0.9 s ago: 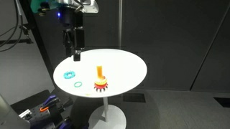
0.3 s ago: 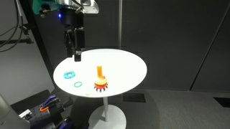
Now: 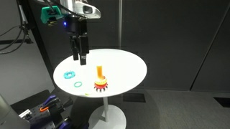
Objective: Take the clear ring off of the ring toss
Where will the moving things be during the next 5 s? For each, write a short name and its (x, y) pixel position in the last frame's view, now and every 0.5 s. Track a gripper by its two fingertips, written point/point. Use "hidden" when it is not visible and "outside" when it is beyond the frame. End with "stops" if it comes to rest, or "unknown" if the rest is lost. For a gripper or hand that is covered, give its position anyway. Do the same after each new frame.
gripper: (82, 66)/(76, 61) (88, 70)/(82, 64) (91, 71)/(85, 65) (92, 72)/(86, 66) (93, 77)/(88, 69) (95, 81)/(91, 73) (97, 82)/(92, 74) (98, 80)/(93, 73) (99, 81)/(94, 74) (100, 83)/(96, 75) (102, 83)/(98, 76)

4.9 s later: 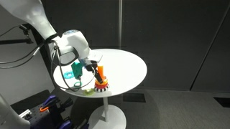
clear ring: (102, 78) (103, 78) (105, 75) (103, 64) (98, 60) (94, 67) (92, 76) (90, 81) (88, 83) stops
gripper: (102, 83)/(97, 76) (103, 83)/(99, 76) (106, 80)/(101, 73) (103, 68)/(98, 63) (97, 63)/(93, 58) (93, 71)/(89, 65) (91, 80)/(87, 74) (92, 86)/(87, 80) (92, 89)/(88, 83) (91, 87)/(86, 81) (90, 78)/(85, 74)

